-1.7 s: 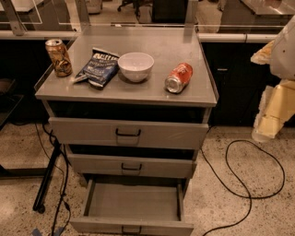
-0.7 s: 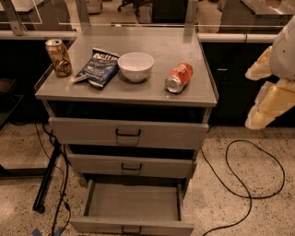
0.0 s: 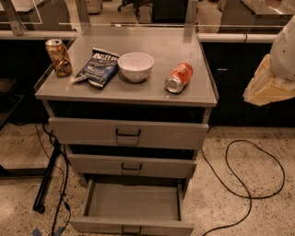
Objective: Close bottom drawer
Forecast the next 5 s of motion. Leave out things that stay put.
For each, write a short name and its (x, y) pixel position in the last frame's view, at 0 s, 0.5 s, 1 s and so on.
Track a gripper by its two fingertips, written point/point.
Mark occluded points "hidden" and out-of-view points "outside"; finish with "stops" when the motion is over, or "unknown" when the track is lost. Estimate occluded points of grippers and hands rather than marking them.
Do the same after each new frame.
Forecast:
robot gripper with yellow fingers: (244, 96)/(247, 100) (244, 97)/(246, 102) (240, 109)/(242, 114) (220, 149)/(222, 155) (211, 171)/(212, 176) (206, 183)/(208, 188) (201, 195)/(203, 200) (197, 204)/(199, 209) (193, 209)/(195, 214) (188, 215)/(190, 220) (185, 219)/(187, 224)

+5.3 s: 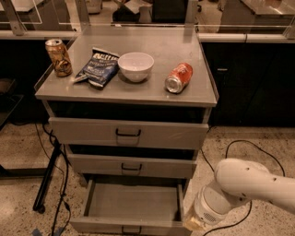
robot gripper with yellow fingers: (183, 222)/(185, 226) (177, 232)/(178, 234) (175, 234)/(177, 234) (175, 234)/(177, 234) (173, 234)/(175, 234) (173, 234)/(175, 234) (171, 234)/(173, 234) (167, 234)/(169, 234) (166, 234)/(168, 234) stops

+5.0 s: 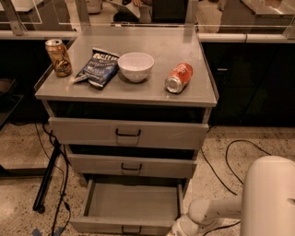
grey drawer with black handle: (133, 206) (133, 206) (133, 206) (133, 205) (133, 205) (133, 199) (133, 196) stops
robot gripper with yellow fingers: (165, 234)/(166, 234) (161, 233)/(163, 234) (159, 230)/(162, 233) (159, 228)/(161, 232) (159, 228)/(161, 232) (167, 219)/(155, 234) (169, 217)/(153, 234) (166, 219)/(154, 234) (161, 222)/(157, 232) (156, 223)/(158, 227) (154, 218)/(155, 222)

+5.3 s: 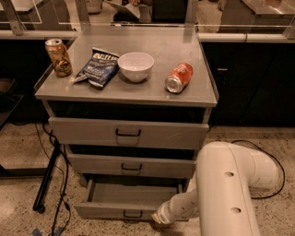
grey drawer with black handle: (133, 196) (134, 195) (134, 194) (134, 194) (134, 186) stops
robot gripper with yellow fingers: (152, 215)/(154, 218) (152, 214)/(153, 217) (152, 213)/(153, 217) (155, 210)/(149, 220) (164, 201)/(142, 228) (162, 202)/(143, 227) (157, 206)/(147, 222) (153, 209)/(152, 215) (151, 207)/(152, 210) (150, 202)/(151, 205) (150, 200)/(152, 202)

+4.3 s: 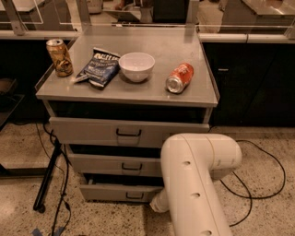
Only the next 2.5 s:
robot gripper with yellow fingers: (150, 203)/(151, 206) (150, 201)/(151, 203) (150, 198)/(152, 201) (150, 198)/(152, 201) (155, 194)/(146, 206) (159, 189)/(140, 212)

